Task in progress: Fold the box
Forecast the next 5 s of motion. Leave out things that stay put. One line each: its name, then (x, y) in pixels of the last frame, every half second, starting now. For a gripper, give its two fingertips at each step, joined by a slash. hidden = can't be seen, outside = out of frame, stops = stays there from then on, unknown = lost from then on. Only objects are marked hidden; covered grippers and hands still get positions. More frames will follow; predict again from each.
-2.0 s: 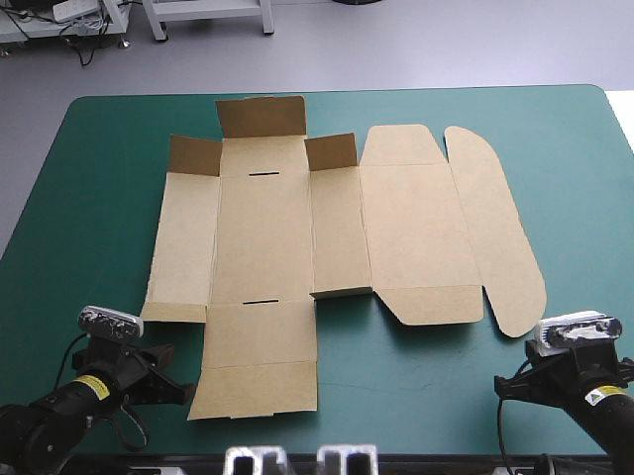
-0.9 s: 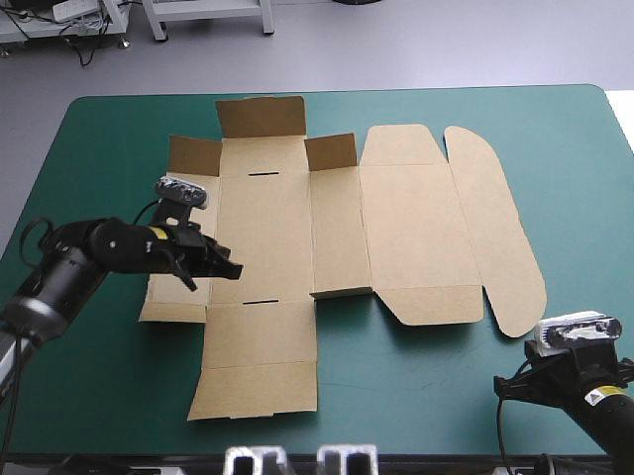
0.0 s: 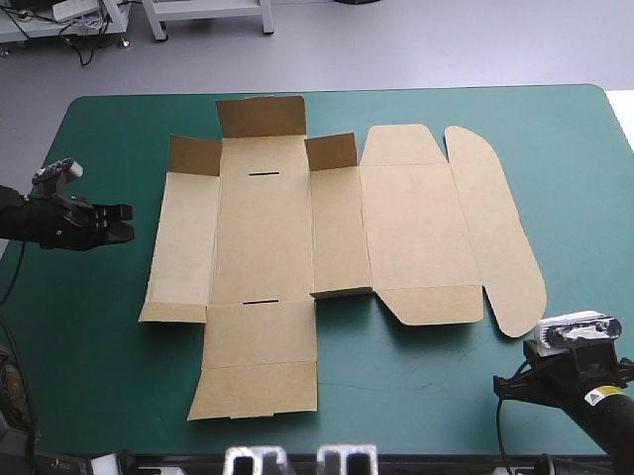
brown cardboard box: (331, 247) (331, 247) (331, 248) (342, 251) (353, 255) (377, 237) (383, 236) (360, 293) (371, 310) (356, 315) (345, 311)
left gripper: (132, 230)/(133, 236) (157, 246)/(124, 263) (179, 264)/(154, 280) (196, 262)/(181, 273) (213, 260)/(208, 266) (233, 212)/(230, 218) (257, 145)/(255, 150) (297, 160)/(297, 165) (310, 173)/(310, 178) (313, 179)/(312, 184) (318, 172)/(317, 177)
right gripper: (524, 344)/(528, 341) (524, 343)/(528, 340) (524, 343)/(528, 340) (524, 343)/(528, 340) (523, 342)/(527, 340) (522, 335)/(526, 331) (535, 287)/(540, 283) (549, 221)/(553, 217) (542, 188)/(546, 183) (538, 159)/(541, 154) (537, 136)/(540, 132)

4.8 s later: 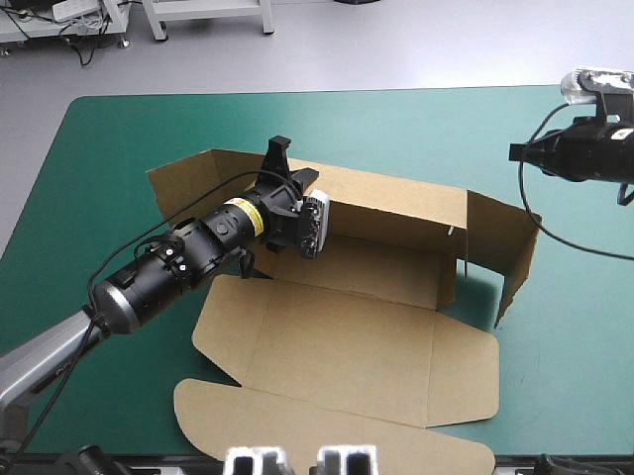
brown cardboard box: (345, 311) (345, 311) (345, 307) (345, 304) (345, 301) (325, 289) (313, 284) (307, 284) stops
left gripper: (318, 172)/(317, 177) (319, 172)/(318, 177) (316, 167)/(315, 172) (313, 161)/(312, 166) (310, 155)/(309, 160) (280, 152)/(280, 157) (265, 148)/(265, 153) (265, 148)/(265, 153) (266, 153)/(266, 158) (267, 157)/(266, 162) (268, 159)/(267, 164)
right gripper: (545, 139)/(548, 134) (528, 134)/(531, 130) (514, 140)/(516, 136) (500, 147)/(501, 142) (486, 153)/(486, 148) (450, 144)/(450, 139) (427, 142)/(427, 137) (419, 176)/(419, 172) (414, 214)/(413, 208) (412, 225)/(413, 219) (413, 226)/(416, 220)

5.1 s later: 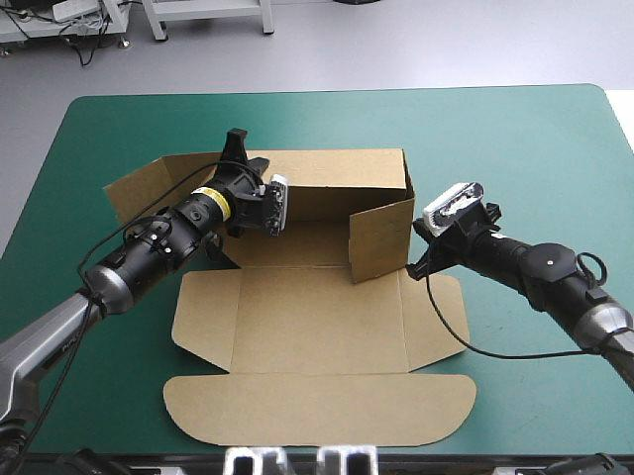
brown cardboard box: (305, 288) (307, 289) (310, 290) (314, 290) (316, 290) (340, 293) (350, 298) (361, 301) (374, 303) (386, 305) (393, 305)
left gripper: (268, 159)/(267, 164) (271, 162)/(270, 167) (274, 165)/(273, 170) (280, 168)/(279, 173) (282, 170)/(281, 180) (297, 184)/(292, 211) (306, 196)/(310, 212) (300, 200)/(310, 209) (244, 179)/(251, 187) (188, 158)/(192, 165) (161, 152)/(163, 158)
right gripper: (413, 227)/(416, 221) (397, 232)/(419, 220) (383, 232)/(420, 216) (378, 220)/(413, 208) (397, 211)/(408, 206) (414, 205)/(422, 202) (407, 199)/(415, 195) (405, 193)/(412, 189) (415, 187)/(423, 184) (425, 181)/(433, 179) (427, 183)/(447, 179)

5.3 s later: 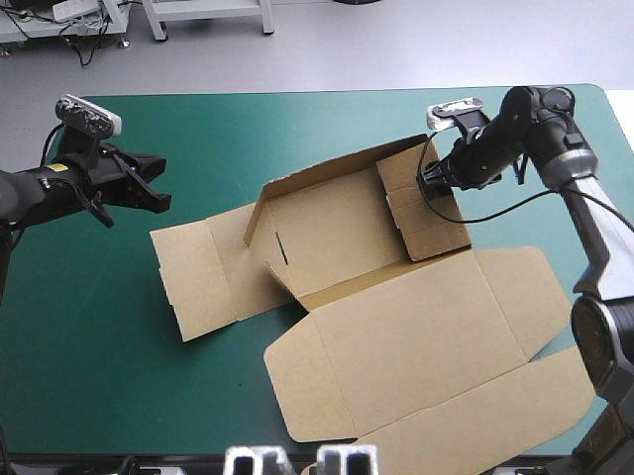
brown cardboard box: (392, 304) (392, 304) (381, 303) (374, 301) (373, 241) (391, 217) (375, 213) (402, 219) (407, 227) (407, 234) (392, 230)
left gripper: (163, 158)/(165, 163) (165, 159)/(167, 164) (169, 162)/(171, 167) (167, 159)/(169, 164) (140, 151)/(144, 155) (92, 149)/(96, 153) (174, 162)/(174, 167) (255, 158)/(255, 163) (270, 152)/(270, 157) (276, 146)/(276, 152) (279, 159)/(279, 165)
right gripper: (422, 188)/(457, 182) (427, 193)/(461, 184) (410, 218)/(445, 205) (420, 206)/(431, 201) (449, 158)/(457, 156) (479, 137)/(487, 135) (465, 131)/(476, 129) (464, 135)/(475, 133) (460, 140)/(470, 138) (454, 144)/(463, 142) (440, 144)/(448, 142)

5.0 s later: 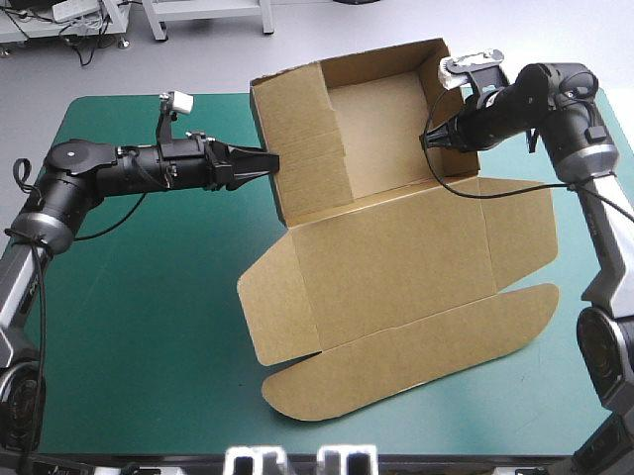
brown cardboard box: (392, 230) (386, 237) (360, 248) (370, 270) (371, 303) (359, 314) stops
left gripper: (278, 159)/(278, 165) (294, 161)/(292, 168) (274, 161)/(259, 168) (271, 185)/(255, 189) (275, 221)/(259, 221) (278, 222)/(267, 222) (282, 221)/(272, 222) (282, 222)/(270, 222) (279, 229)/(257, 221) (242, 219)/(221, 213) (200, 206)/(180, 203)
right gripper: (440, 143)/(449, 142) (432, 146)/(441, 143) (421, 162)/(430, 160) (421, 178)/(430, 176) (423, 213)/(432, 212) (424, 229)/(433, 228) (425, 232)/(434, 231) (423, 231)/(436, 230) (413, 225)/(445, 221) (409, 218)/(446, 213) (407, 211)/(445, 204)

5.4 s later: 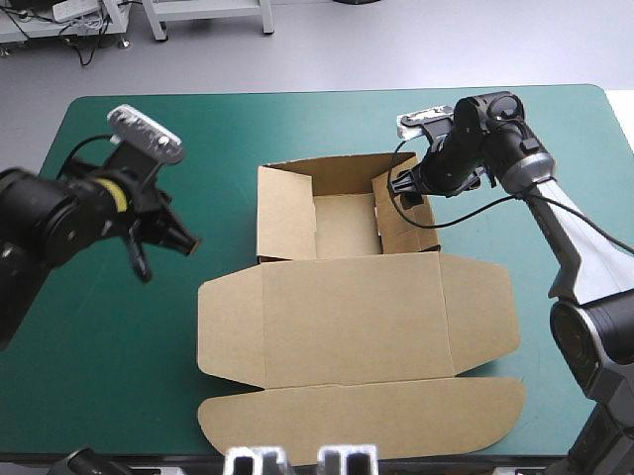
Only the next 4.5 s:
brown cardboard box: (358, 313) (362, 313) (384, 308) (482, 281) (542, 269) (560, 267) stops
left gripper: (168, 196)/(150, 196) (154, 273)/(143, 276) (144, 326)/(139, 330) (144, 326)/(139, 330) (142, 325)/(137, 329) (139, 323)/(134, 327) (139, 322)/(134, 326) (140, 321)/(135, 325) (142, 319)/(137, 323) (149, 316)/(144, 320)
right gripper: (405, 206)/(445, 198) (409, 216)/(432, 212) (433, 219)/(442, 217) (540, 199)/(548, 198) (612, 198)/(619, 198) (632, 198)/(632, 200) outside (575, 165)/(603, 159) (520, 256)/(539, 251) (495, 313)/(512, 307)

